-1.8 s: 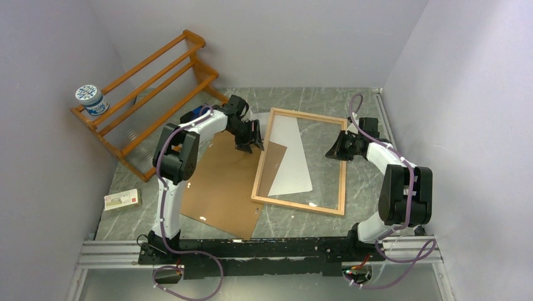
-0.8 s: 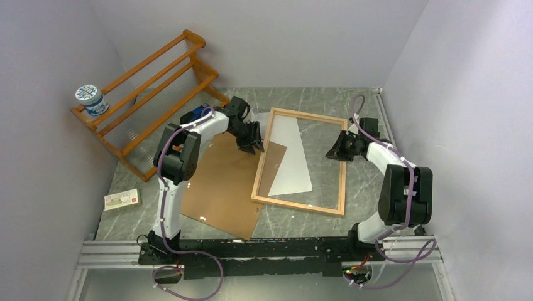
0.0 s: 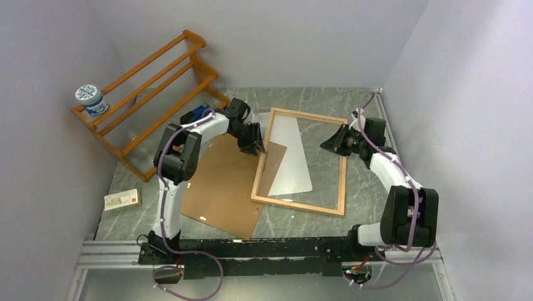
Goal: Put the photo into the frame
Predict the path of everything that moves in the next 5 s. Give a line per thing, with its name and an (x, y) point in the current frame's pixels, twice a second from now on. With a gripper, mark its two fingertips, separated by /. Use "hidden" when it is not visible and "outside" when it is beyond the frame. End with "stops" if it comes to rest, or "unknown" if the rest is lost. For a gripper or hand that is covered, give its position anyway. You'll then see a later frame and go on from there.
robot's left gripper: (258, 155)/(265, 153) (257, 155)/(266, 152) (258, 155)/(265, 153) (258, 155)/(266, 152) (256, 155)/(269, 151) (255, 155)/(267, 152) (261, 155)/(271, 152) (268, 160)/(278, 157) (263, 161)/(277, 158) (237, 159)/(252, 157) (216, 166)/(228, 161)
robot's right gripper: (321, 145)/(323, 146) (318, 146)/(321, 148) (315, 145)/(325, 152) (316, 147)/(331, 157) (327, 152)/(346, 163) (337, 157)/(354, 167) (330, 162)/(346, 172) (338, 154)/(354, 164) (348, 152)/(364, 165) (307, 135)/(322, 143) (239, 146)/(253, 149)

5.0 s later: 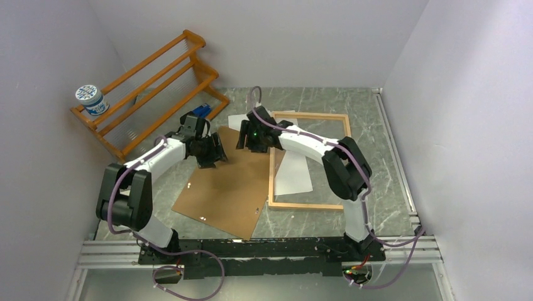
wooden picture frame: (312, 160) (313, 160) (316, 161) (318, 161) (319, 161) (321, 161) (336, 166) (345, 167) stops
robot's left gripper: (216, 166)/(228, 161) (217, 173)/(229, 168) (217, 177)/(228, 172) (218, 177)/(227, 172) (218, 177)/(227, 172) (217, 177)/(226, 172) (217, 177)/(226, 172) (215, 176)/(225, 171) (212, 163)/(227, 155) (224, 124)/(240, 119) (232, 120)/(245, 116)
robot's right gripper: (238, 147)/(252, 150) (255, 154)/(269, 157) (259, 152)/(276, 155) (270, 149)/(283, 151) (276, 155)/(282, 155) (278, 151)/(282, 152) (293, 156)/(297, 156) (302, 157)/(311, 156) (291, 134)/(308, 136) (277, 136)/(292, 139) (279, 136)/(293, 139)

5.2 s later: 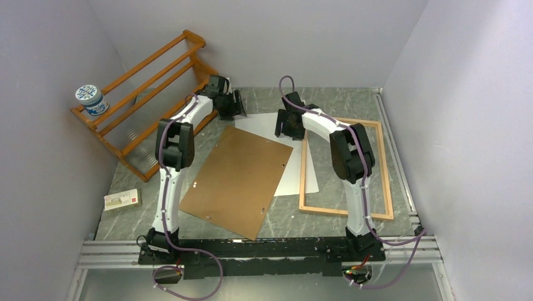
white photo sheet: (275, 154) (275, 153) (275, 152) (271, 151) (265, 150) (262, 149) (269, 146) (272, 144) (272, 144) (270, 145) (265, 145)
robot's left gripper: (234, 119)/(246, 116) (241, 124)/(251, 117) (244, 125)/(255, 119) (242, 125)/(254, 121) (233, 123)/(247, 118) (241, 123)/(253, 119) (247, 125)/(257, 123) (247, 126)/(256, 124) stops
robot's right gripper: (279, 136)/(293, 139) (277, 137)/(292, 139) (279, 135)/(293, 138) (280, 129)/(297, 132) (271, 125)/(286, 129) (265, 125)/(279, 131) (279, 119)/(292, 125) (280, 112)/(293, 116) (280, 107)/(293, 111) (276, 115)/(287, 117) (272, 122)/(282, 126)

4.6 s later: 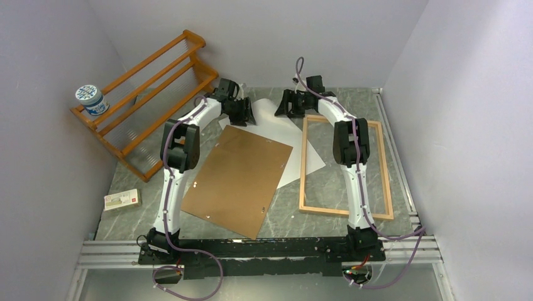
white photo sheet: (270, 145) (263, 145) (257, 146) (257, 145) (257, 144) (263, 131) (274, 118) (306, 113) (338, 107) (382, 119) (386, 140)
robot's left gripper: (245, 126)/(255, 124) (241, 126)/(250, 125) (234, 125)/(244, 123) (235, 125)/(244, 123) (235, 125)/(245, 123) (223, 131)/(239, 128) (219, 136)/(236, 133) (219, 135)/(236, 132) (253, 139)/(268, 138) (290, 160)/(302, 159) (304, 162)/(314, 162)
robot's right gripper: (275, 117)/(285, 119) (273, 121)/(283, 126) (274, 124)/(285, 129) (274, 128)/(282, 134) (276, 129)/(276, 130) (280, 118)/(280, 118) (287, 105)/(287, 105) (286, 104)/(286, 104) (338, 89)/(338, 89) (388, 110)/(388, 110) (392, 134)/(392, 134)

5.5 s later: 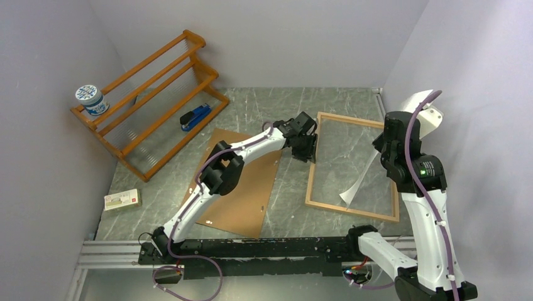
wooden picture frame: (354, 166) (346, 167) (335, 168) (325, 170) (325, 170) (325, 170) (325, 170) (325, 170) (325, 170) (318, 162) (314, 151)
white photo sheet: (383, 146) (371, 135) (344, 128) (320, 129) (319, 148) (320, 161) (321, 165) (322, 167) (323, 169) (317, 160) (313, 149)
brown backing board: (234, 182) (234, 182) (227, 183) (221, 184) stops
robot's left gripper: (306, 162)/(314, 163) (300, 162)/(306, 163) (277, 162)/(285, 161) (251, 136)/(265, 132) (251, 141)/(267, 136) (255, 141)/(270, 136) (259, 143)/(274, 138) (266, 145)/(280, 140) (274, 155)/(288, 151) (275, 153)/(289, 148) (272, 144)/(285, 138)
robot's right gripper: (387, 137)/(387, 137) (383, 122)/(383, 122) (355, 114)/(355, 114) (337, 108)/(337, 108) (349, 152)/(349, 152) (352, 152)/(352, 152) (344, 149)/(356, 157) (361, 154)/(380, 169) (358, 164)/(373, 182) (346, 152)/(359, 169) (341, 129)/(354, 143)

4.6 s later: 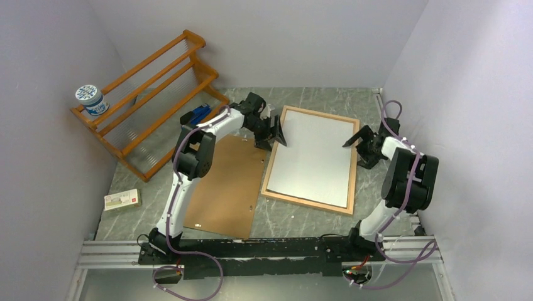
wooden picture frame: (315, 159) (314, 147) stops
white photo sheet: (314, 157) (313, 146) stops
brown backing board: (221, 184) (221, 184) (217, 185) (216, 185) (216, 185) (216, 185) (215, 185) (215, 184) (215, 184) (221, 176) (250, 175)
robot's left gripper: (272, 150)/(286, 145) (272, 144)/(285, 137) (265, 142)/(280, 138) (230, 129)/(249, 127) (178, 163)/(199, 155) (170, 171)/(188, 159) (174, 177)/(191, 166) (176, 177)/(192, 165) (179, 174)/(195, 162) (185, 171)/(201, 160) (213, 169)/(228, 160)
robot's right gripper: (344, 146)/(356, 162) (341, 123)/(354, 137) (350, 113)/(364, 126) (320, 102)/(337, 115) (255, 151)/(273, 161) (244, 159)/(262, 167) (245, 164)/(263, 171) (243, 166)/(259, 173) (243, 164)/(257, 173) (247, 146)/(260, 156) (278, 147)/(291, 158)

